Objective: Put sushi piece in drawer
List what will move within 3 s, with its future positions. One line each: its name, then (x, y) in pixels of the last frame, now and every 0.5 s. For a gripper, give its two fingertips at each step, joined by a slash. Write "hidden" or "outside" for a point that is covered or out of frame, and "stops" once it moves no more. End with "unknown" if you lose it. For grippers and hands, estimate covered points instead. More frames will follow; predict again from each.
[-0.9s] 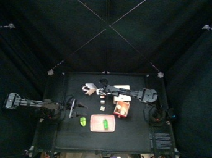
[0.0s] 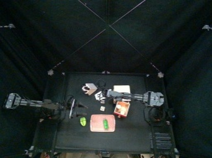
orange-topped sushi piece: (103, 98) hidden hidden hidden hidden (124, 105) (123, 106)
right gripper: (101, 99)/(105, 97) (107, 102)/(112, 100) (114, 105)/(118, 104) (121, 107)/(125, 105) (124, 107)/(129, 106) (122, 107)/(127, 106) (122, 107)/(127, 107)

